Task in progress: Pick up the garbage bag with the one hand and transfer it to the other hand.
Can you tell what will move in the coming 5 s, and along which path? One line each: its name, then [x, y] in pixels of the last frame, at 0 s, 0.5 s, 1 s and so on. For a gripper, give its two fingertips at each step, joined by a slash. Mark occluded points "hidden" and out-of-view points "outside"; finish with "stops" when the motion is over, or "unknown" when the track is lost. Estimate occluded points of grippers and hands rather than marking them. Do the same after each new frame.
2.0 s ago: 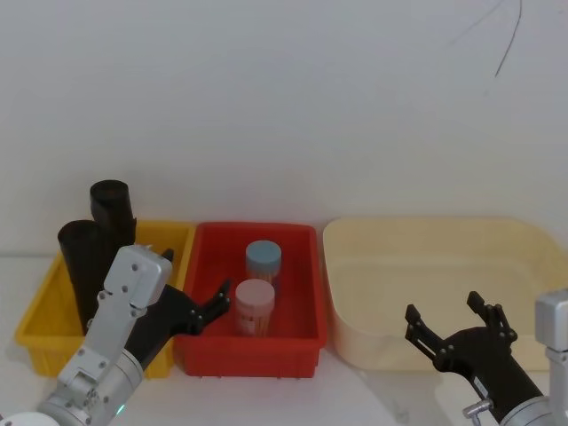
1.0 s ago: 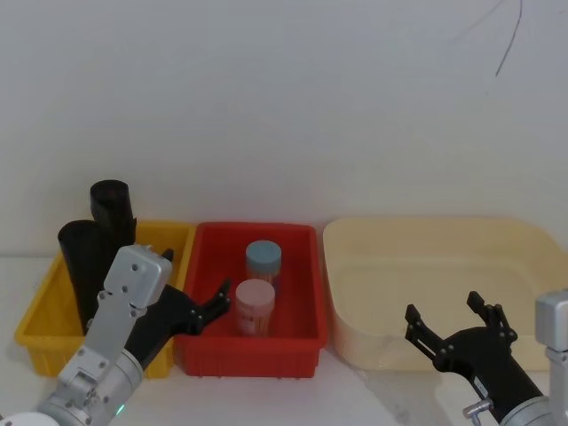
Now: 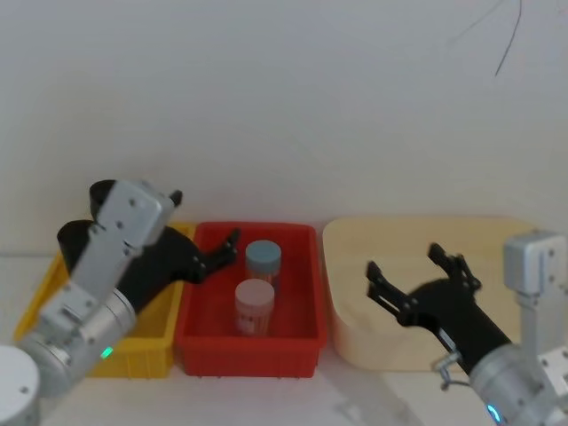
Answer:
robot's left gripper: [184, 196]/[240, 235] [87, 168]/[147, 209] [8, 210]/[70, 244] [12, 235]/[69, 267] [30, 243]/[83, 272] [53, 234]/[102, 262] [74, 231]/[121, 256] [79, 231]/[126, 255] stops
robot's right gripper: [370, 268]/[429, 248] [275, 223]/[335, 196] [216, 243]/[274, 213] [197, 256]/[253, 225] [188, 263]/[243, 231] [193, 269]/[247, 237] [198, 276]/[250, 246] [211, 282]/[260, 252] [220, 294]/[265, 265] [224, 304]/[269, 275] [229, 305]/[267, 280]

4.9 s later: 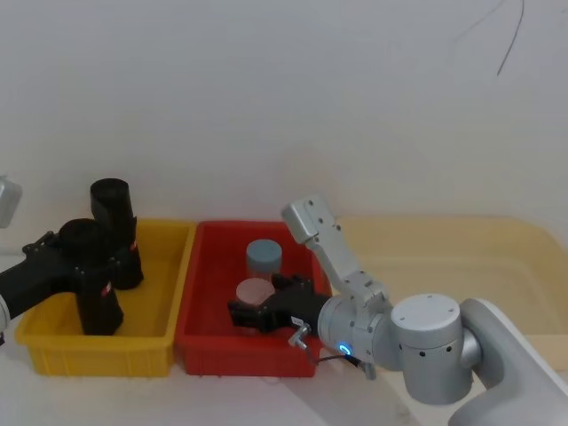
black garbage bag roll: [91, 278] [95, 268] [100, 257] [109, 217] [150, 136] [236, 106] [323, 135] [350, 164] [352, 174] stops
pink-lidded toothpick jar: [255, 307] [255, 298] [255, 289] [256, 260] [286, 185] [364, 144] [424, 166] [432, 196] [384, 296] [383, 299] [381, 301]
robot's left gripper: [82, 231]/[127, 254] [91, 235]/[119, 249] [96, 234]/[120, 246] [109, 173]/[134, 189] [147, 85]/[174, 105] [240, 51]/[264, 74] [340, 87]/[360, 111] [360, 121]/[380, 143] [364, 132]/[383, 154] stops
robot's right gripper: [227, 306]/[269, 278] [234, 302]/[264, 283] [234, 300]/[264, 281] [232, 250]/[263, 231] [259, 172]/[294, 151] [338, 126]/[378, 106] [408, 154]/[449, 138] [408, 184]/[448, 167] [398, 196]/[454, 171] [370, 209]/[424, 180] [340, 225]/[391, 198]

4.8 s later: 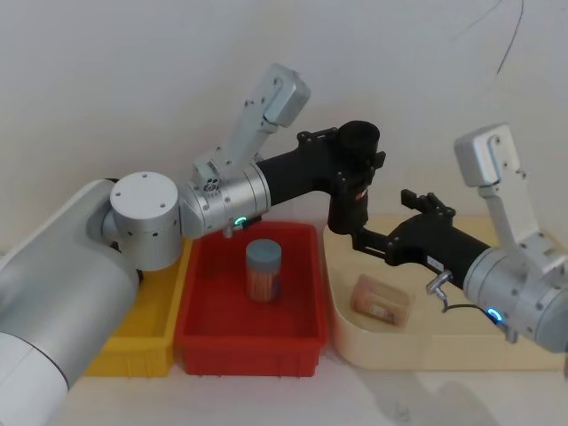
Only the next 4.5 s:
black garbage bag roll: [353, 178] [353, 178] [353, 178] [353, 178] [351, 174] [350, 173] [358, 171] [408, 166] [465, 226] [481, 276]
robot's left gripper: [365, 135]/[384, 157] [365, 136]/[385, 157] [365, 136]/[385, 158] [365, 136]/[385, 158] [365, 136]/[384, 158] [365, 136]/[384, 157] [358, 129]/[392, 166] stops
robot's right gripper: [348, 223]/[400, 193] [335, 219]/[388, 195] [317, 203]/[371, 185] [316, 189]/[370, 173] [323, 181]/[357, 172] [325, 179]/[354, 171] [328, 179]/[357, 171] [386, 170]/[415, 165] [429, 170]/[475, 165] [441, 170]/[497, 166]

